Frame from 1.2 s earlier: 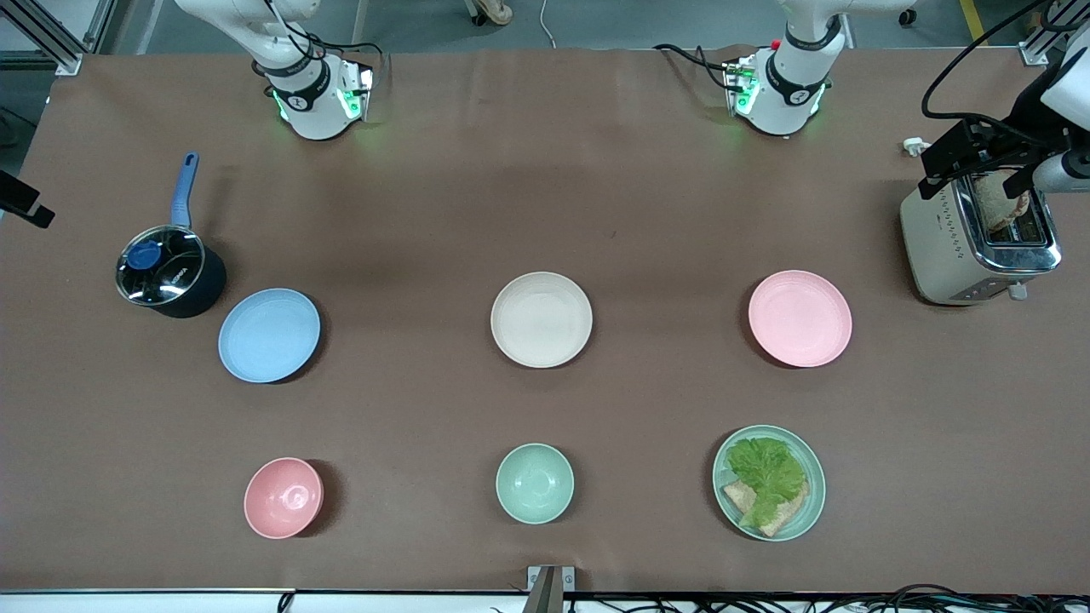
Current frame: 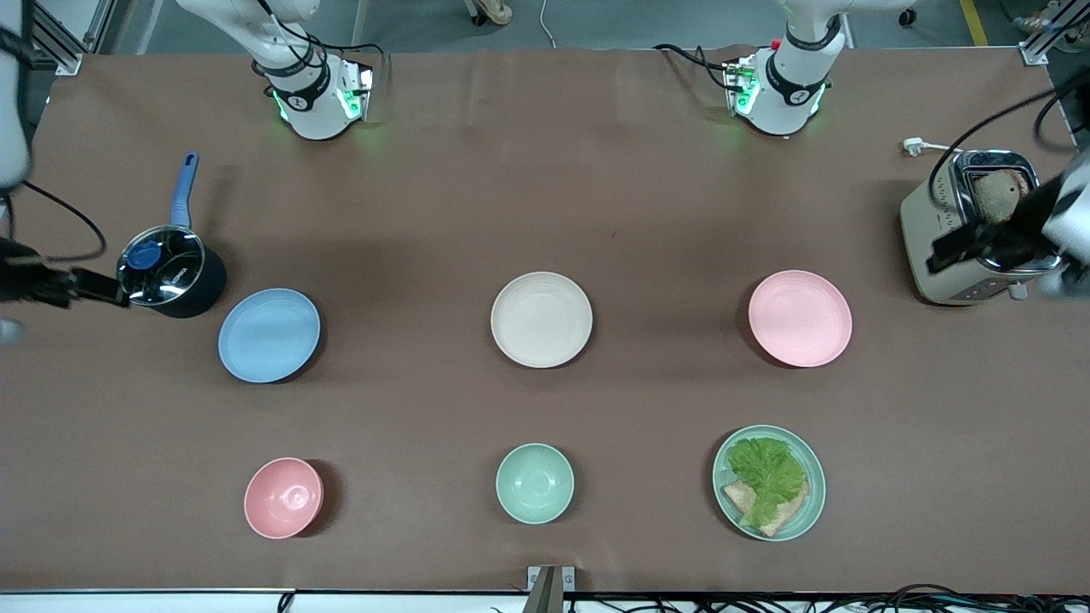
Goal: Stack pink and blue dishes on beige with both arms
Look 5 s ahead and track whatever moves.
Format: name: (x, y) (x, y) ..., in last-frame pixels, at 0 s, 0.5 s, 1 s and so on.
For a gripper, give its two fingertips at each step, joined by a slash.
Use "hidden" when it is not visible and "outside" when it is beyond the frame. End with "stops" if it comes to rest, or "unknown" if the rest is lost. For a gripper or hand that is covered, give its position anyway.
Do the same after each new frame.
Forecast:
blue plate: (269, 335) (269, 335) (269, 335) (273, 337) (284, 341) (297, 345) (311, 349) (345, 351) (355, 348) (379, 341) (406, 334)
pink plate: (800, 318) (800, 318) (800, 318) (800, 318) (797, 318) (794, 317) (790, 317) (662, 290) (558, 313) (545, 315) (540, 315)
robot's left gripper: (928, 273)/(992, 270) (863, 342)/(914, 342) (844, 328)/(884, 332) (822, 327)/(852, 329) (835, 326)/(862, 329) (829, 327)/(844, 329) (835, 325)/(838, 325) (718, 300)/(721, 301) (603, 319)/(606, 319) (575, 319)/(577, 320) (580, 319)/(584, 320)
robot's right gripper: (73, 303)/(128, 303) (167, 349)/(206, 341) (203, 354)/(235, 345) (228, 344)/(238, 341) (205, 341)/(206, 341) (201, 343)/(202, 343) (253, 342)/(255, 342) (288, 345)/(289, 345) (300, 340)/(301, 340) (307, 339)/(309, 339) (347, 327)/(349, 327)

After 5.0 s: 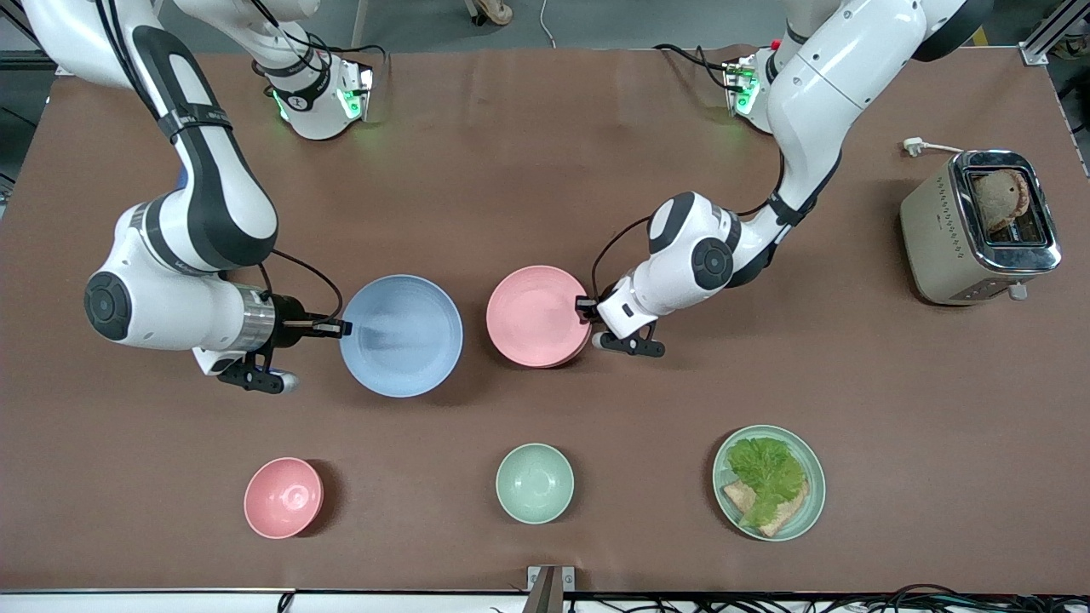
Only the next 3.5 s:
blue plate: (402, 335) (437, 322) (503, 312) (536, 309) stops
robot's left gripper: (581, 320)/(584, 320) (575, 314)/(599, 319) (645, 301)/(694, 308) (822, 291)/(882, 296) (894, 246)/(963, 249) (939, 222)/(1016, 225) (961, 195)/(1039, 195) (945, 195)/(1023, 194)
robot's right gripper: (347, 328)/(348, 328) (380, 314)/(382, 315) (451, 304)/(452, 304) (491, 299)/(492, 299) (495, 298)/(498, 298) (473, 302)/(497, 305) (286, 296)/(336, 308) (55, 252)/(114, 271)

